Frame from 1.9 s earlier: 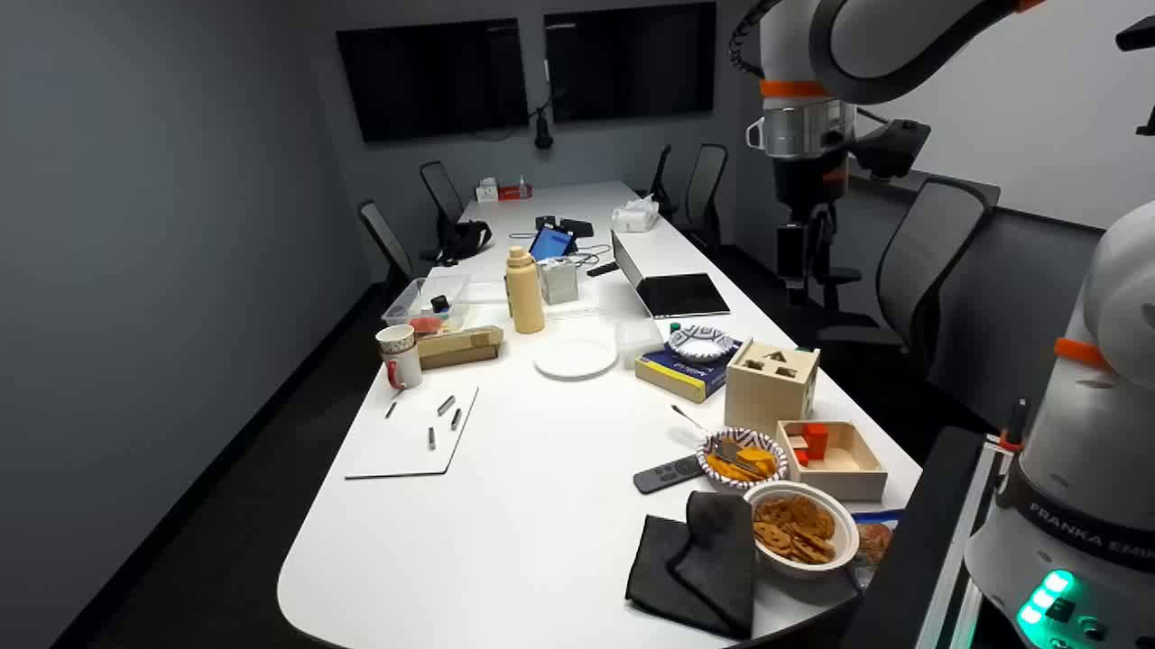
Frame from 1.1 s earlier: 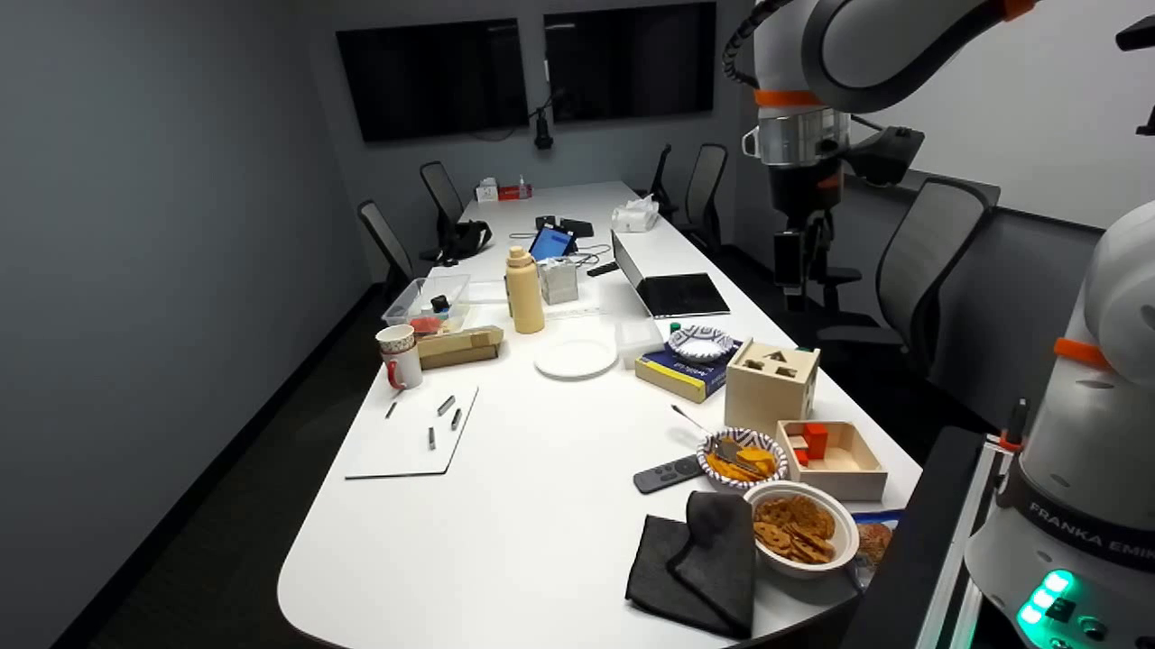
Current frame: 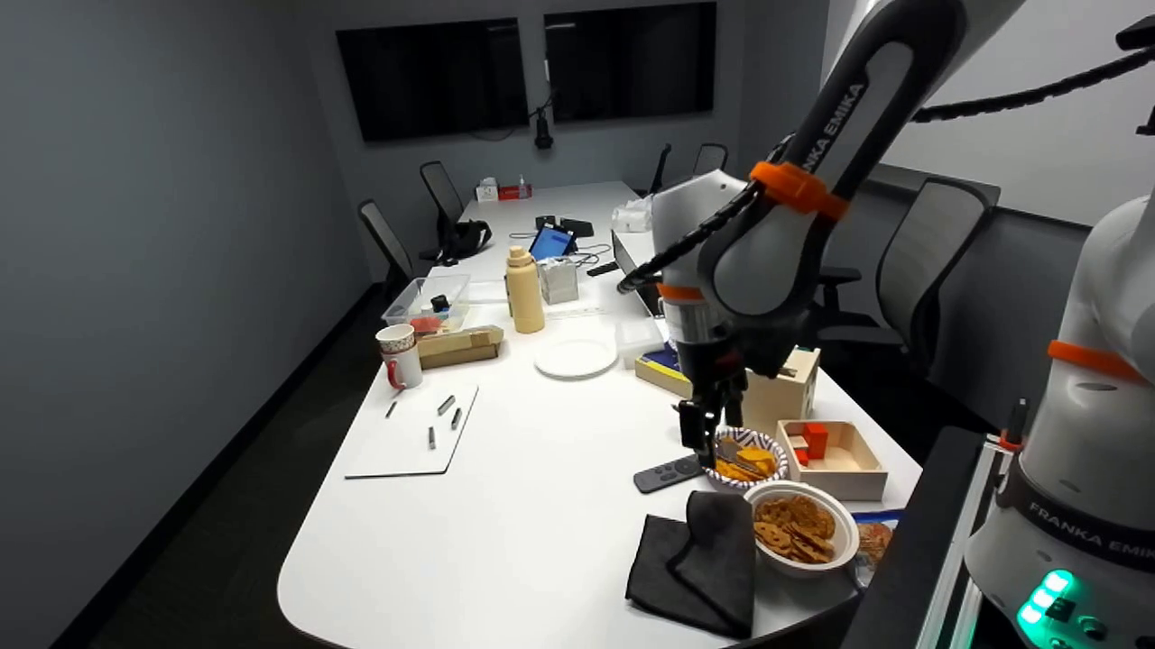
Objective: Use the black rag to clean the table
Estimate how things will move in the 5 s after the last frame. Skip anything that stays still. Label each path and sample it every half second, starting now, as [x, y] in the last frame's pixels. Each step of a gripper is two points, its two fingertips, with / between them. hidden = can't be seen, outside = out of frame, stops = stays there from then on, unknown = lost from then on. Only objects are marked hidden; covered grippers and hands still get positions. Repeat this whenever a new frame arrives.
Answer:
black rag: [697, 566] [697, 566] [697, 566] [697, 568] [697, 568] [678, 511] [653, 429] [646, 406] [646, 414] [645, 418] [631, 409]
gripper: [733, 426]/[709, 465] [740, 482]/[714, 521] [740, 498]/[714, 536] [727, 516]/[715, 533] [721, 521]/[720, 522] [680, 462]/[679, 463] [651, 376]/[650, 377] [643, 367]/[642, 368] [633, 381]/[632, 382] [631, 394]/[630, 395] [608, 390]/[608, 390]

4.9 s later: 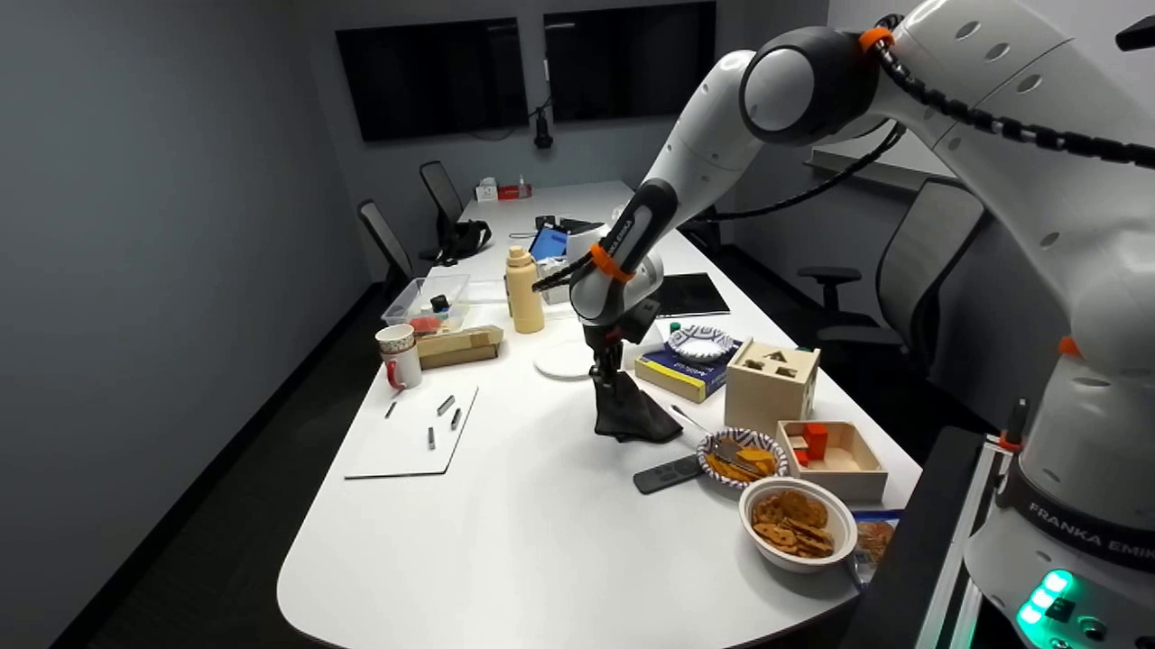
black rag: [633, 413] [617, 389] [668, 384] [633, 401] [614, 401] [634, 391] [643, 400] [627, 411] [623, 406] [632, 404] [629, 415]
gripper: [614, 392]/[613, 393] [613, 353]/[612, 353] [663, 359]/[663, 360] [620, 388]/[620, 388] [597, 379]/[597, 380] [632, 355]/[632, 355] [643, 388]/[642, 389] [608, 412]/[608, 412] [604, 391]/[603, 391] [645, 382]/[645, 382] [645, 407]/[645, 408]

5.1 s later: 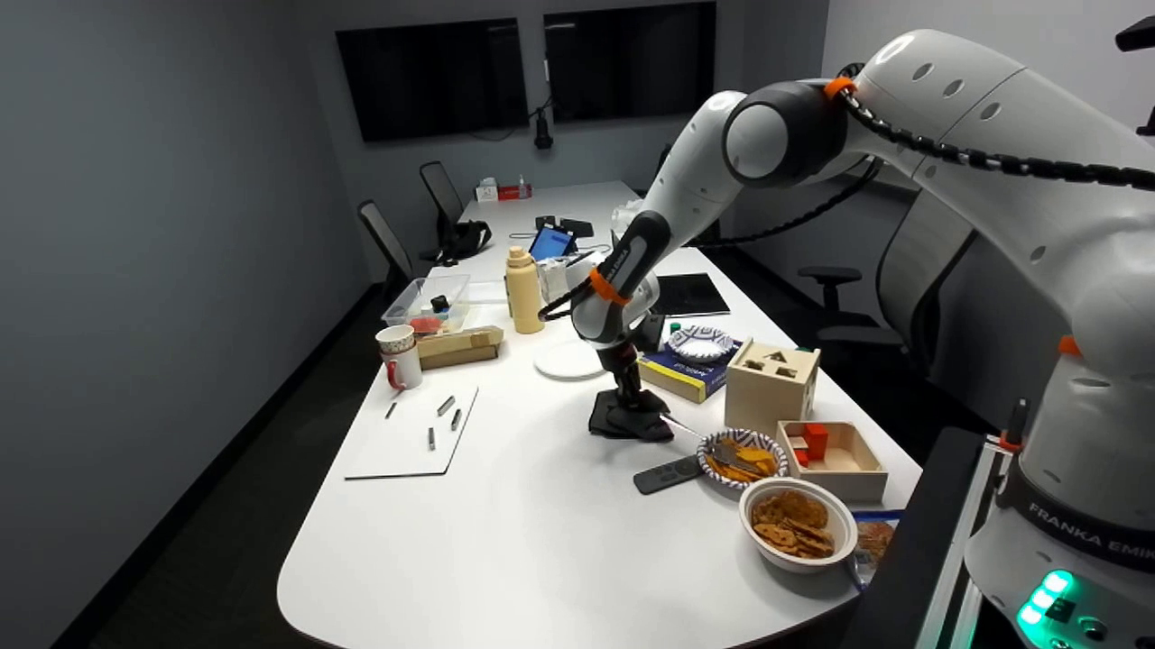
black rag: [628, 416] [605, 430] [612, 422] [618, 424] [624, 427] [603, 442] [607, 421] [633, 410] [628, 421] [602, 443] [598, 447]
gripper: [641, 411]/[641, 412] [609, 422]/[609, 423] [624, 399]/[624, 400] [662, 392]/[662, 392] [644, 405]/[644, 406] [610, 418]/[609, 419] [607, 390]/[607, 391] [659, 389]/[659, 390] [653, 404]/[653, 404] [617, 420]/[617, 421] [602, 417]/[602, 418]

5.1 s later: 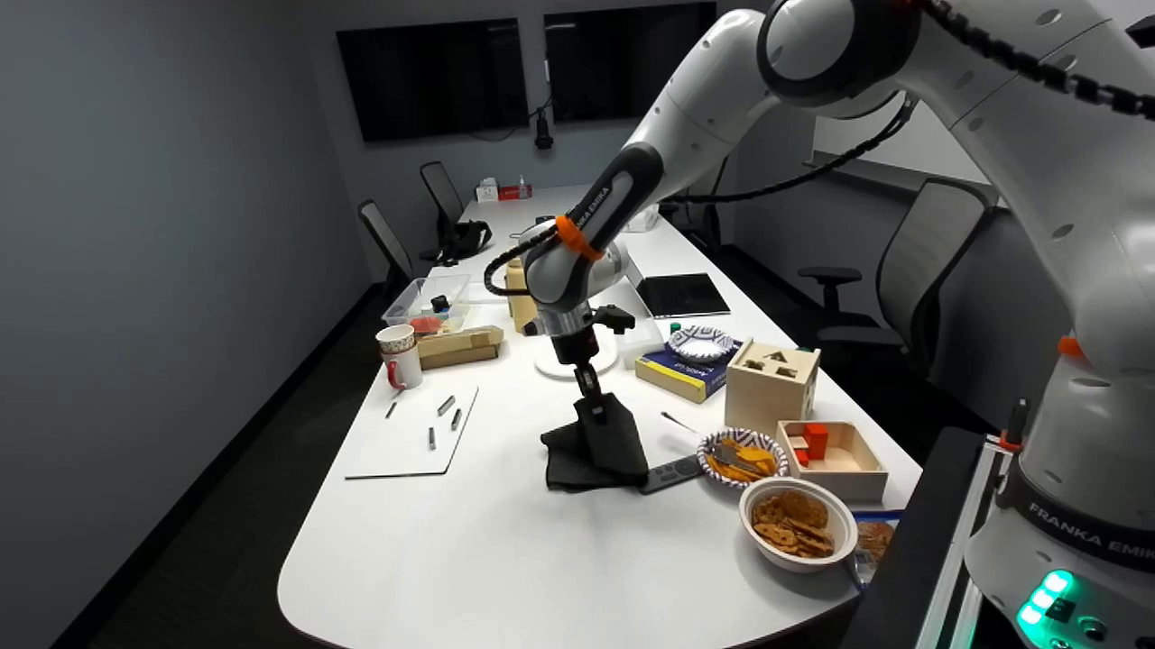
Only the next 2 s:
black rag: [597, 447] [634, 492] [677, 514] [682, 517] [686, 519]
gripper: [602, 421]/[603, 421] [638, 463]/[638, 463] [685, 483]/[685, 483] [693, 490]/[697, 492] [681, 474]/[692, 480]

